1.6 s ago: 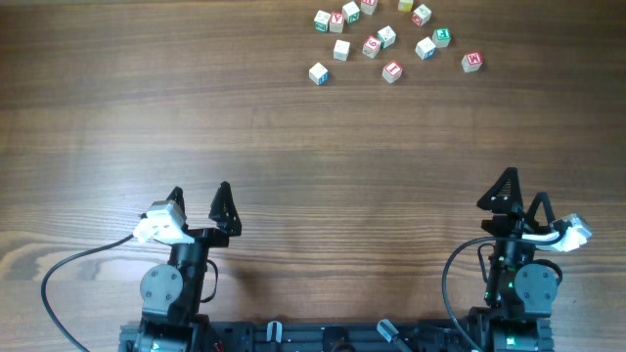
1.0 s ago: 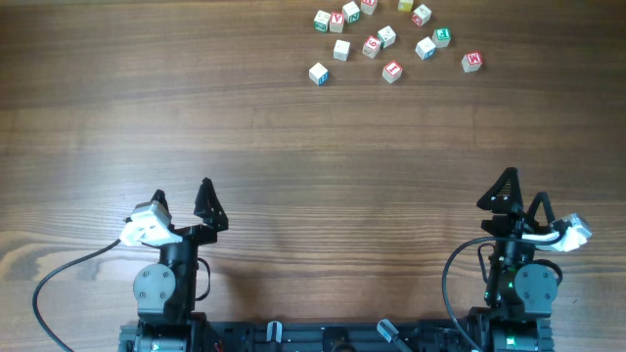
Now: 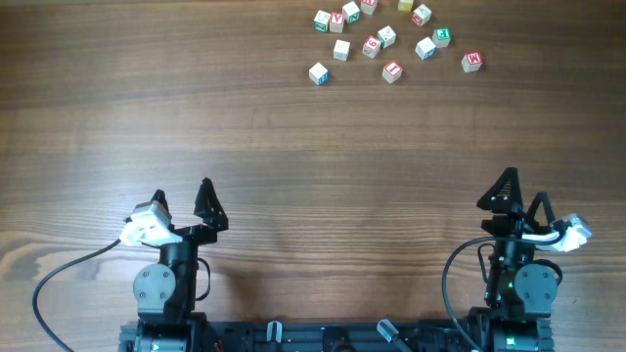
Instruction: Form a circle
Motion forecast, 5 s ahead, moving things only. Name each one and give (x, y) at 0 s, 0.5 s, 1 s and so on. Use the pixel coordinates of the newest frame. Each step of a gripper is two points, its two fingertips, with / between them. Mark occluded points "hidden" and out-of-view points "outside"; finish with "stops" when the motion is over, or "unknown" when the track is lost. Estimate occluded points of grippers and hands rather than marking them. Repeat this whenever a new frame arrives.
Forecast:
robot's left gripper: (160, 191)/(205, 180) (160, 191)/(205, 180) (160, 191)/(205, 180) (175, 182)/(220, 180) (180, 155)/(224, 162) (208, 64)/(249, 57) (231, 53)/(267, 48) (252, 8)/outside (292, 23)/(338, 25) (302, 37)/(340, 44) (330, 32)/(363, 43)

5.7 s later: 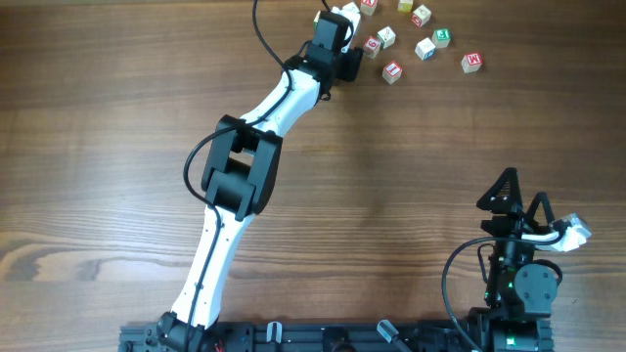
white block with green letter: hidden hidden hidden hidden hidden hidden hidden hidden hidden (319, 125) (320, 142)
robot's left gripper: (335, 46)/(357, 55) (335, 43)/(353, 50) (337, 36)/(354, 42) (338, 34)/(356, 41) (336, 35)/(359, 44) (338, 42)/(355, 48) (342, 43)/(349, 46) (335, 28)/(343, 31) (320, 56)/(329, 59) (320, 114)/(329, 116) (315, 142)/(324, 142)

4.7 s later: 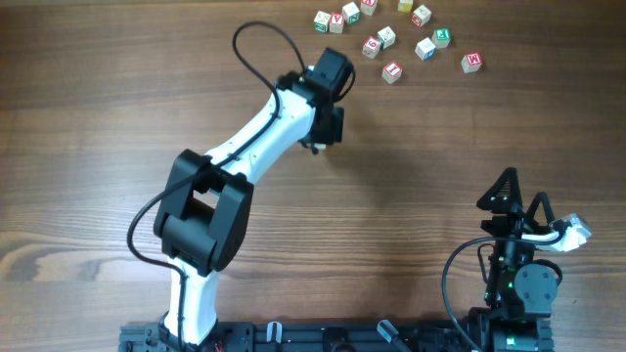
robot's left gripper: (317, 133)/(326, 134) (317, 138)/(326, 139) (321, 126)/(335, 127) (321, 127)/(335, 128) (321, 131)/(333, 133) (326, 126)/(336, 129) (327, 125)/(337, 128) (324, 126)/(333, 125) (317, 124)/(324, 119) (314, 127)/(322, 122) (314, 128)/(320, 122)

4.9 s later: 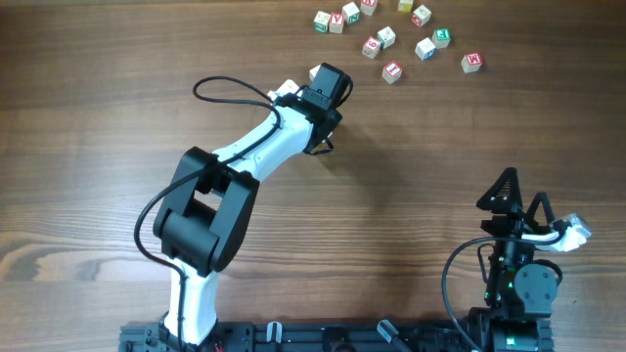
robot's left gripper: (314, 128)/(320, 122) (310, 133)/(325, 119) (303, 141)/(333, 111) (257, 143)/(301, 116) (185, 207)/(242, 197) (151, 244)/(214, 228) (133, 262)/(196, 242) stops
robot's right gripper: (511, 170)/(541, 193) (511, 170)/(541, 193) (511, 170)/(541, 193) (511, 170)/(541, 193) (511, 170)/(541, 193) (511, 170)/(541, 193) (511, 170)/(541, 193) (524, 170)/(536, 194) (497, 168)/(475, 186) (486, 147)/(493, 165) (458, 65)/(489, 100)

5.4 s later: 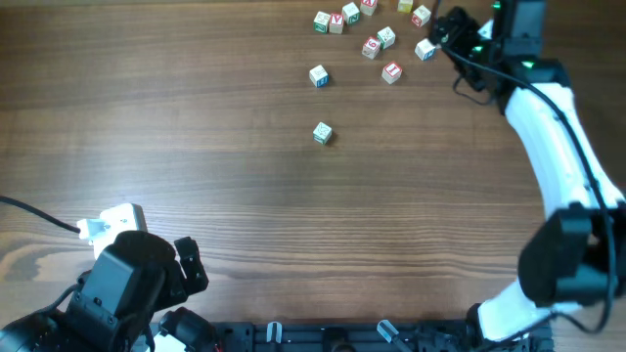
white block with blue letter: (424, 48) (424, 48) hidden hidden (418, 78) (395, 111) (379, 133) (366, 137) (349, 138) stops
robot's right gripper: (430, 28)/(460, 60) (416, 28)/(442, 59) (418, 38)/(435, 63) (424, 48)/(434, 57) (430, 65)/(441, 71) (384, 110)/(397, 112) (376, 137)/(388, 136) (360, 140)/(370, 137) (348, 138)/(359, 136) (346, 145)/(362, 140) (342, 117)/(380, 109)

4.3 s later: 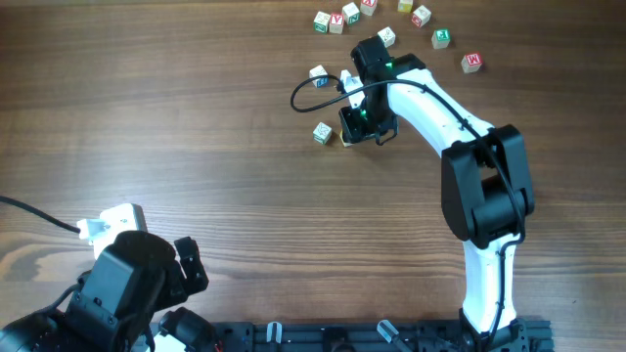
white block with red round letter: hidden hidden hidden hidden hidden hidden hidden hidden (357, 124) (316, 177) (321, 168)
robot's right gripper: (348, 140)/(359, 137) (349, 148)/(372, 143) (348, 40)/(399, 36) (342, 35)/(377, 49) (351, 24)/(381, 45) (361, 33)/(376, 45) (366, 46)/(378, 50) (382, 59)/(396, 62) (345, 113)/(358, 114) (314, 174)/(326, 176) (321, 156)/(333, 161)

